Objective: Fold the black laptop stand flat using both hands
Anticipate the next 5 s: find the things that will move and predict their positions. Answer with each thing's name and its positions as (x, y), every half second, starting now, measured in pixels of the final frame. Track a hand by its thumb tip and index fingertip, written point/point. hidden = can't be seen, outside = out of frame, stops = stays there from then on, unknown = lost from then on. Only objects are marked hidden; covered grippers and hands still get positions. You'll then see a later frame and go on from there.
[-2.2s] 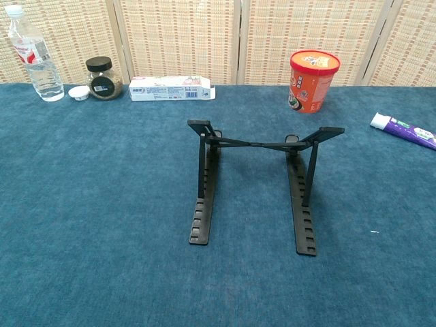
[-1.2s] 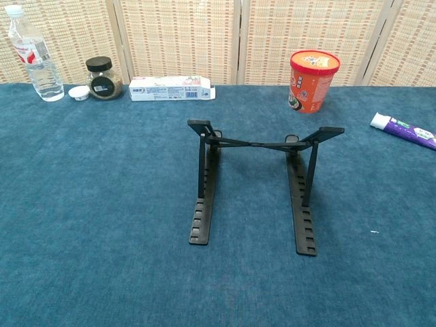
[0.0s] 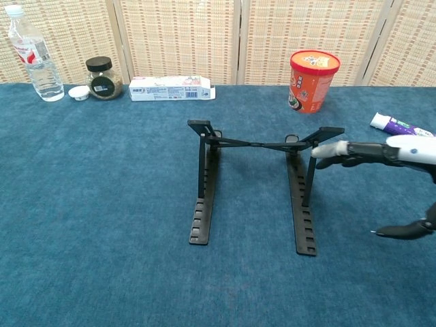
black laptop stand: (256, 174) (257, 162) (256, 146) (257, 140) stops
right robot hand: (375, 232)/(312, 153) (326, 176)/(279, 102) (302, 123)/(272, 59) (300, 108)/(278, 54) (305, 125)/(272, 65) (319, 153)/(286, 96) (315, 160)/(287, 107) (312, 162)/(281, 107) (281, 155)/(246, 94) (227, 137)/(195, 71) (203, 142)/(180, 84)

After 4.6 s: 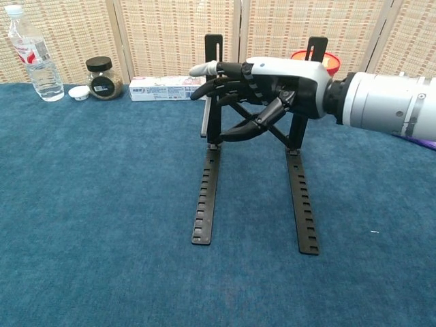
black laptop stand: (257, 142) (257, 142) (257, 142) (257, 142) (256, 141) (255, 140) (255, 140) (255, 140) (255, 140) (255, 156) (253, 181)
right robot hand: (219, 136)/(190, 72) (197, 144)/(176, 89) (189, 135)/(168, 76) (182, 135)/(164, 79) (182, 142)/(171, 94) (186, 135)/(174, 85) (231, 98)/(205, 43) (337, 37)/(310, 0) (345, 55)/(326, 0) (352, 98)/(314, 34) (379, 122)/(323, 47)

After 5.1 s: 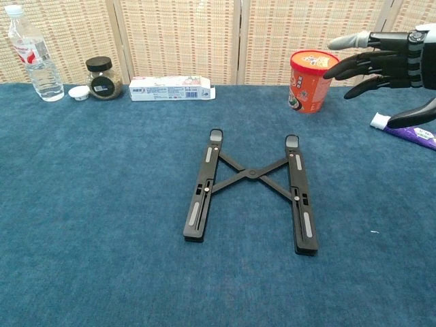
black laptop stand: (251, 187) (251, 187) (251, 187) (251, 187) (251, 187) (251, 187) (239, 186) (207, 183) (202, 183) stops
left robot hand: outside (0, 151)/(25, 111) (84, 153)/(112, 113) (137, 149)/(165, 110) (136, 142)/(161, 105) (126, 135)/(149, 97) (114, 130)/(137, 92) (95, 125)/(118, 87) (95, 125)/(117, 89) (130, 144)/(152, 108) (137, 153)/(159, 119)
right robot hand: (388, 124)/(328, 46) (415, 147)/(352, 53) (414, 180)/(342, 94) (396, 192)/(323, 119) (359, 179)/(293, 123) (328, 181)/(266, 133) (297, 179)/(237, 131) (261, 176)/(203, 128) (265, 175)/(205, 116) (281, 196)/(215, 138) (270, 203)/(202, 149)

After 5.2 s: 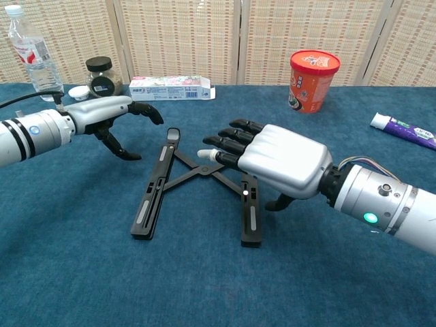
black laptop stand: (202, 183) (202, 183) (202, 183) (202, 183) (202, 183) (202, 183) (201, 181) (194, 179) (192, 181) (194, 189) (195, 193)
left robot hand: (140, 157)/(162, 123) (139, 165)/(159, 129) (148, 171)/(168, 135) (151, 170)/(170, 135) (152, 170)/(170, 134) (152, 170)/(172, 136) (153, 167)/(174, 136) (155, 166)/(175, 136) (154, 168)/(175, 137) (161, 174)/(183, 134) (160, 174)/(180, 132)
right robot hand: (265, 206)/(198, 153) (266, 205)/(199, 151) (279, 204)/(211, 150) (273, 204)/(207, 151) (261, 203)/(197, 151) (258, 203)/(192, 154) (253, 202)/(187, 154) (240, 200)/(174, 149) (236, 199)/(168, 151) (234, 196)/(165, 151) (233, 195)/(164, 148)

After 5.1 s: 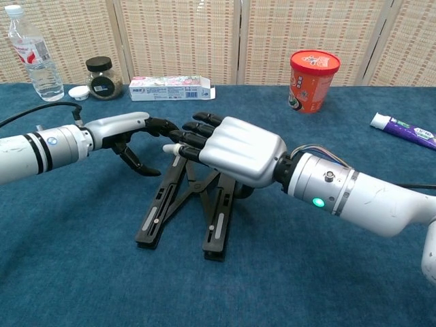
black laptop stand: (195, 194) (195, 194) (195, 194) (195, 194) (194, 194) (192, 193) (192, 191) (194, 189) (196, 187) stops
left robot hand: (160, 174)/(180, 131) (126, 151)/(144, 113) (86, 133)/(101, 91) (62, 128)/(76, 87) (58, 132)/(71, 92) (57, 133)/(69, 94) (58, 134)/(70, 94) (59, 135)/(72, 95) (60, 137)/(74, 97) (61, 136)/(74, 96) (61, 134)/(75, 93)
right robot hand: (232, 195)/(163, 148) (244, 196)/(169, 150) (243, 204)/(159, 167) (234, 213)/(149, 188) (230, 220)/(146, 200) (226, 222)/(142, 203) (222, 219)/(141, 200) (215, 214)/(141, 196) (209, 208)/(145, 195) (207, 206)/(157, 197) (210, 198)/(148, 177)

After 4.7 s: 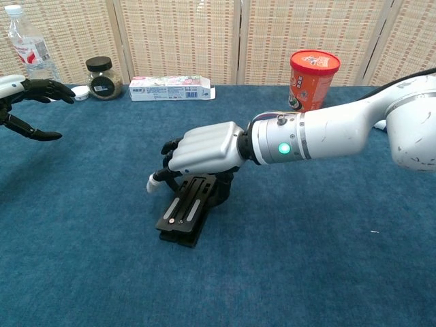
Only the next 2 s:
left robot hand: (61, 136)/(75, 95) (61, 132)/(75, 91) (49, 133)/(65, 90) (9, 138)/(15, 97) outside
right robot hand: (206, 204)/(150, 191) (212, 193)/(147, 167) (267, 150)/(216, 99) (405, 132)/(383, 66) outside

